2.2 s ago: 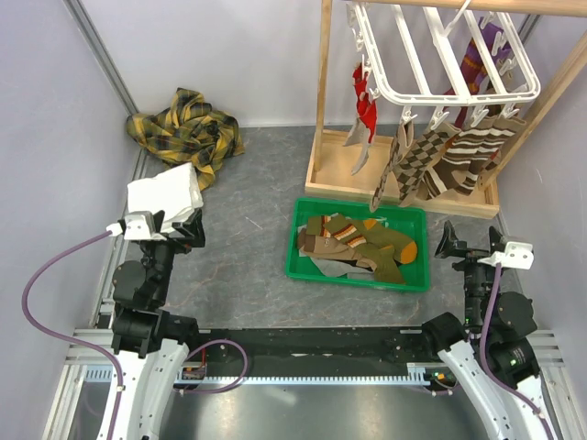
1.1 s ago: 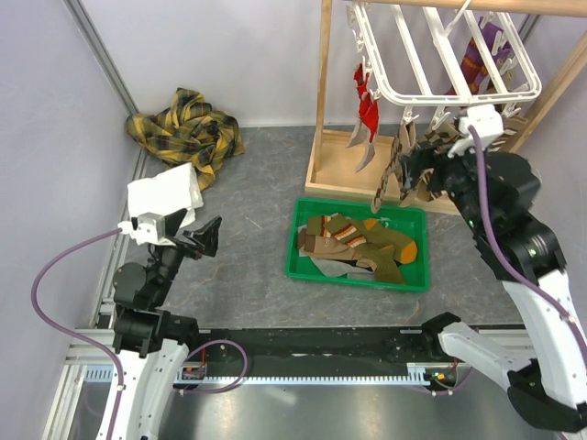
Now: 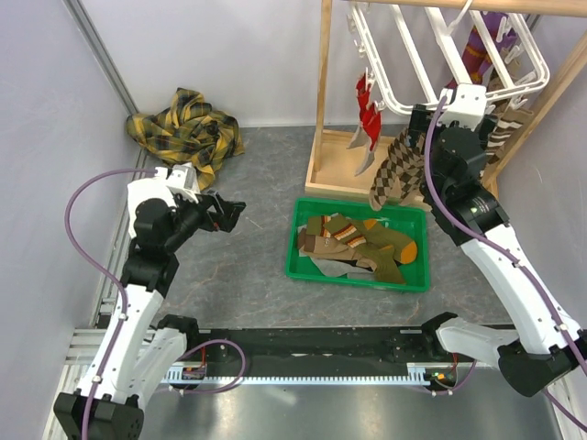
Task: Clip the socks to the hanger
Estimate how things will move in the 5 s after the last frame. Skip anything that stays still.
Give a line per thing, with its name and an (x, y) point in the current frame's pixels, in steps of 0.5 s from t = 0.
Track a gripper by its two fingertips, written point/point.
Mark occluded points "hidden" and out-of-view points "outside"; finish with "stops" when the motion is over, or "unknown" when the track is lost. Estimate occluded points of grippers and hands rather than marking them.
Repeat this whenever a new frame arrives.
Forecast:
white plastic clip hanger: (447, 49) (441, 55) (437, 59) (442, 58) (449, 57) (456, 56) (458, 55) (461, 54) (459, 56) (456, 59) (454, 58)
robot's left gripper: (217, 197)/(243, 202) (225, 191)/(251, 199) (227, 194)/(252, 203) (226, 194)/(252, 204) (239, 196)/(263, 208) (288, 181)/(311, 199) (296, 175)/(320, 196) (296, 179)/(319, 200) (293, 185)/(317, 205) (288, 183)/(312, 203) (288, 178)/(313, 197)
robot's right gripper: (427, 118)/(471, 125) (483, 124)/(527, 140) (490, 125)/(543, 135) (376, 118)/(409, 93) (373, 116)/(410, 104) (393, 110)/(434, 101) (396, 101)/(434, 92) (396, 95)/(433, 88) (390, 100)/(428, 95) (392, 108)/(429, 107) (397, 102)/(433, 103)

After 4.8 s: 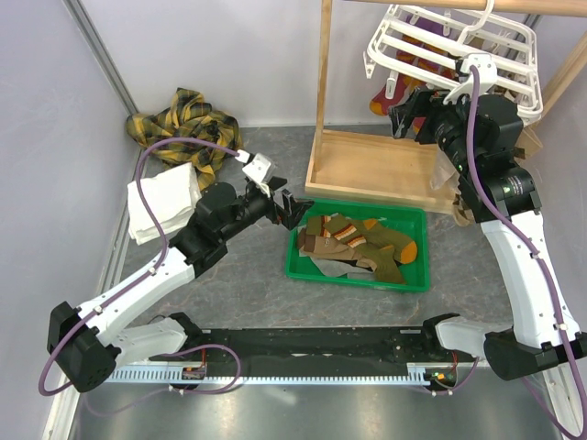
robot's left gripper: (287, 180)/(312, 199) (304, 165)/(328, 184) (331, 139)/(355, 161) (378, 112)/(400, 136) (393, 95)/(419, 117) (401, 83)/(422, 97) (410, 88)/(415, 92) (407, 114)/(409, 116) (408, 121)/(411, 123) (413, 126)/(415, 128) (414, 129)/(416, 131)
robot's right gripper: (393, 107)/(430, 107) (403, 95)/(439, 97) (403, 92)/(439, 96) (405, 91)/(441, 96) (402, 93)/(437, 97) (400, 92)/(434, 96) (399, 93)/(433, 96) (399, 95)/(433, 96) (397, 110)/(426, 111) (402, 109)/(427, 111) (404, 109)/(423, 111)

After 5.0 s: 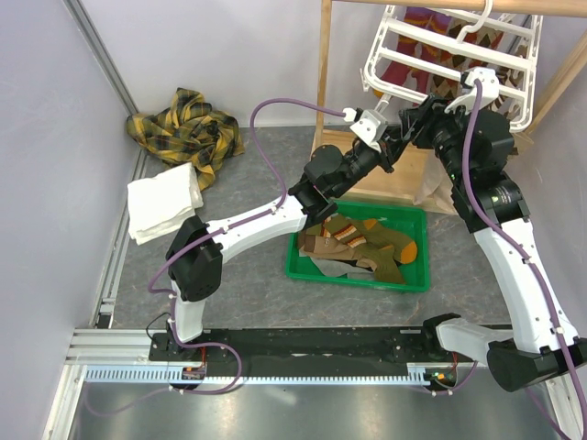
olive sock with striped cuff and orange toe: (365, 248) (365, 248) (365, 248) (365, 248) (365, 248) (366, 249) (363, 240) (357, 217) (369, 197) (384, 181) (387, 175)
robot's left gripper: (414, 129)/(416, 131) (410, 130)/(420, 138) (361, 162)/(392, 173) (328, 217)/(354, 214) (342, 229)/(359, 226) (340, 236)/(342, 235) (333, 216)/(333, 216) (336, 182)/(336, 182) (370, 171)/(370, 171) (391, 160)/(391, 160) (396, 150)/(396, 150)
robot's right gripper: (404, 109)/(423, 111) (415, 106)/(422, 107) (421, 104)/(427, 105) (420, 110)/(427, 111) (423, 110)/(429, 111) (422, 112)/(429, 112) (422, 112)/(429, 112) (421, 112)/(428, 112) (418, 110)/(425, 111) stops

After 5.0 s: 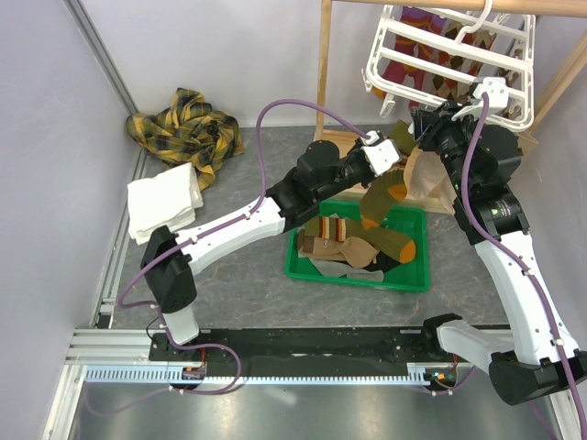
olive sock with striped cuff and orange toe: (386, 176) (392, 167) (391, 164) (392, 163) (397, 149) (395, 140) (389, 151) (394, 144) (394, 148) stops
robot's left gripper: (396, 150)/(396, 150) (400, 145)/(400, 145) (402, 137)/(402, 137) (401, 135)/(402, 135) (390, 121)/(409, 150) (360, 124)/(387, 154) (349, 91)/(379, 116) (365, 67)/(393, 88) (370, 70)/(390, 85) (377, 79)/(388, 88) (381, 84)/(386, 88)
robot's right gripper: (416, 109)/(422, 109) (414, 108)/(420, 109) (412, 108)/(419, 108) (402, 113)/(418, 113) (393, 118)/(425, 117) (403, 117)/(440, 117) (407, 119)/(445, 120) (406, 122)/(444, 122) stops

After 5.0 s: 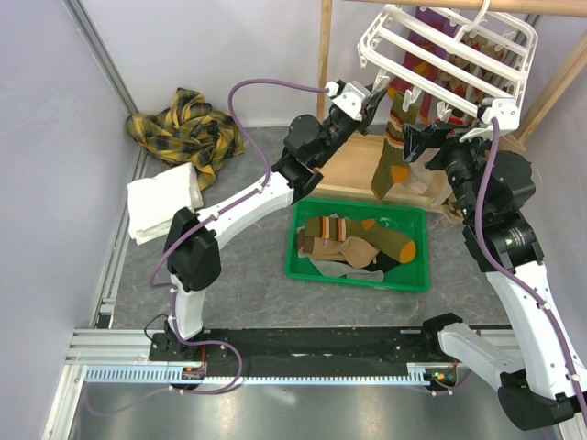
white plastic clip hanger: (447, 65) (458, 62) stops
olive sock with striped cuff and orange toe: (393, 148) (407, 159) (414, 170) stops
robot's left gripper: (381, 84)/(386, 88) (388, 112)/(392, 117) (394, 117)/(398, 122) (395, 120)/(398, 124) (392, 119)/(396, 123) (383, 115)/(398, 132) (378, 109)/(392, 125) (379, 108)/(389, 118) (384, 110)/(387, 113) (385, 114)/(388, 116) (386, 119)/(389, 122)
robot's right gripper: (407, 124)/(446, 124) (398, 127)/(435, 123) (386, 119)/(409, 115) (385, 111)/(394, 109) (389, 107)/(389, 107) (387, 104)/(387, 104) (387, 104)/(387, 104) (387, 104)/(387, 104) (387, 104)/(387, 104) (382, 109)/(401, 106) (376, 110)/(395, 109)

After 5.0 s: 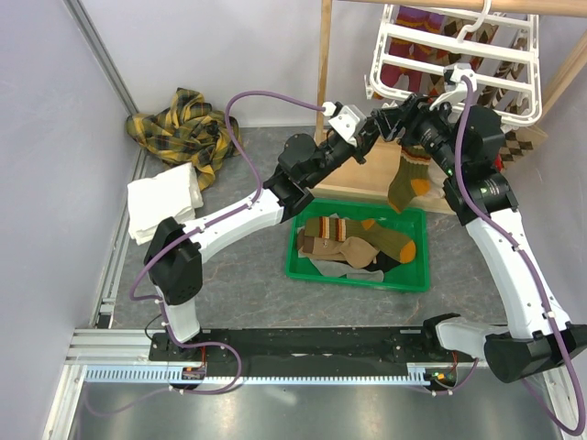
olive sock with striped cuff and orange toe: (363, 236) (363, 236) (363, 236) (363, 236) (363, 236) (363, 236) (364, 235) (364, 232) (338, 211) (350, 181) (354, 179)
robot's left gripper: (386, 119)/(389, 122) (388, 123)/(390, 125) (379, 128)/(396, 144) (326, 163)/(357, 167) (310, 218)/(333, 211) (316, 229)/(331, 222) (314, 229)/(319, 226) (316, 217)/(316, 217) (320, 180)/(320, 180) (344, 151)/(344, 151) (358, 156)/(358, 156)
robot's right gripper: (376, 110)/(396, 109) (381, 110)/(391, 109) (392, 104)/(392, 104) (395, 104)/(395, 104) (396, 108)/(396, 108) stops

